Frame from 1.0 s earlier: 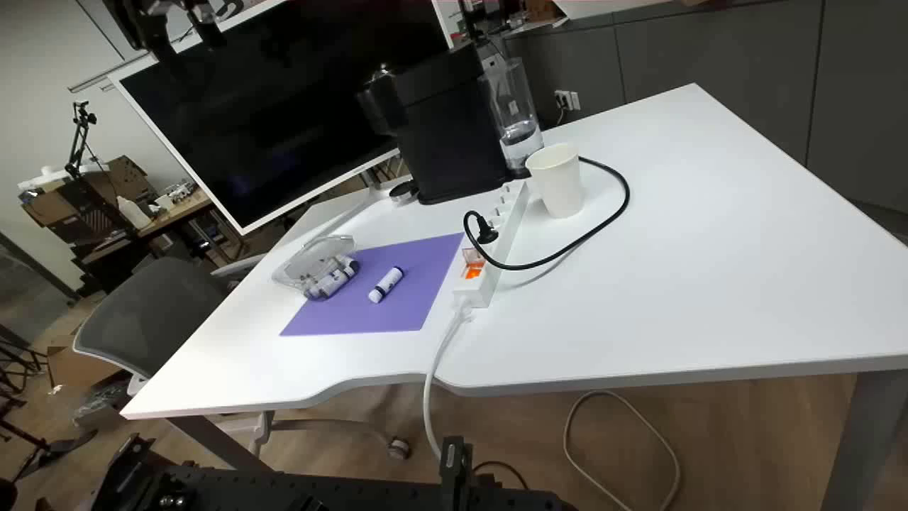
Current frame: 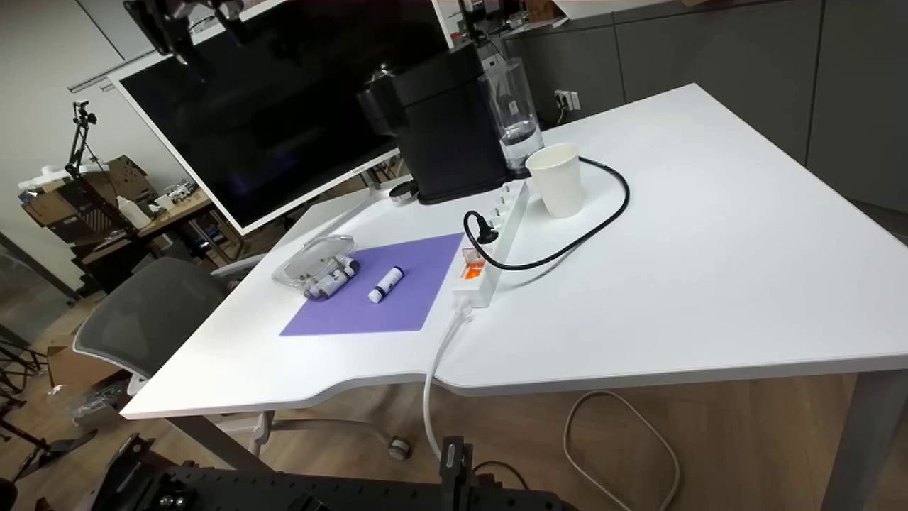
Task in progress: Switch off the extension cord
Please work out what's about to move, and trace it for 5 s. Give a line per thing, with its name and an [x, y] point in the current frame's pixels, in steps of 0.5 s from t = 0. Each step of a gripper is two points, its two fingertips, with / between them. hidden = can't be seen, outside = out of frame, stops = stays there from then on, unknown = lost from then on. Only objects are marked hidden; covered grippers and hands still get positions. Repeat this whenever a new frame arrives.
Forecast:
gripper: [250, 43]/[215, 77] [346, 71]/[309, 106] [405, 143]/[360, 166] [435, 192]/[385, 213] [441, 203]/[394, 221] [453, 244]/[432, 251] [463, 256]/[463, 256] [471, 262]/[471, 262] [473, 268]/[472, 268] stops

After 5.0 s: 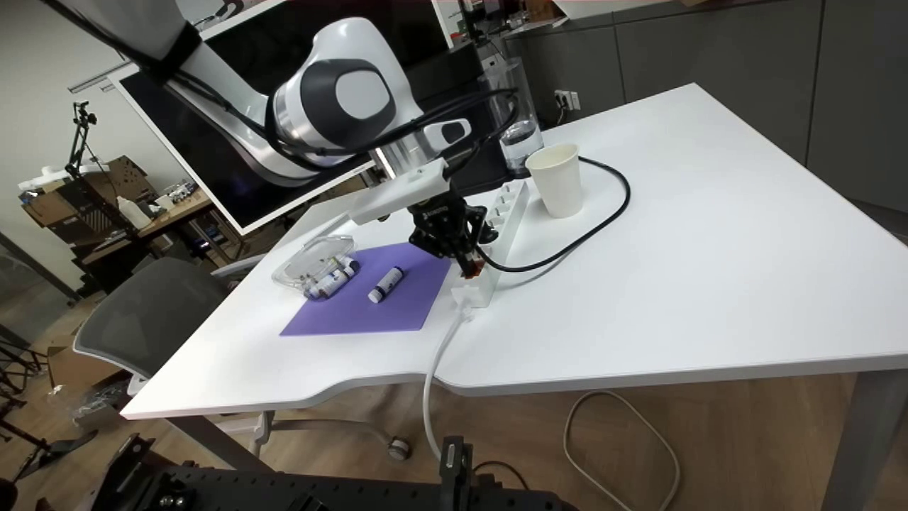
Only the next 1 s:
gripper: [474, 273]/[474, 273] [455, 253]/[454, 253] [418, 217]/[397, 225]

